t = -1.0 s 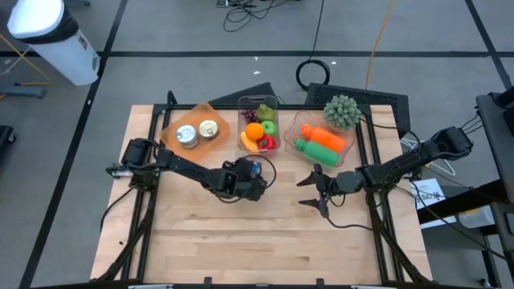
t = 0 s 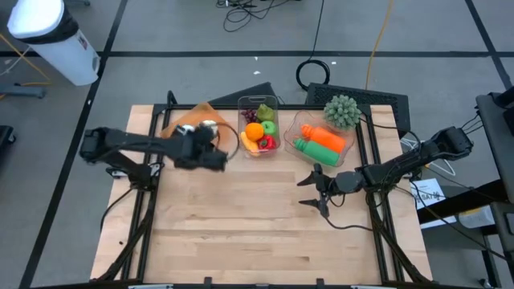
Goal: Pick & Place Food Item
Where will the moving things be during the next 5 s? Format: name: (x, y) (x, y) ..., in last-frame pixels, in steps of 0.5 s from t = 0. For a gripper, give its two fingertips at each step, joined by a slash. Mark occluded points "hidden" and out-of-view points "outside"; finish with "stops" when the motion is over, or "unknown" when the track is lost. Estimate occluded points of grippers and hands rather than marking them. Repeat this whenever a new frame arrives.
robot's left gripper: (198, 135)/(207, 140) (198, 117)/(205, 123) (200, 120)/(206, 127) (200, 123)/(212, 137) (201, 124)/(213, 135) (205, 117)/(213, 133) (195, 139)/(196, 157) (202, 151)/(203, 166) (201, 155)/(202, 171) stops
robot's right gripper: (298, 202)/(296, 186) (297, 199)/(296, 184) (297, 199)/(296, 184) (297, 199)/(296, 184) (297, 199)/(296, 184) (307, 206)/(303, 191) (326, 184)/(324, 168) (328, 174)/(328, 159) (325, 181)/(323, 166) (324, 188)/(322, 173) (324, 188)/(322, 173)

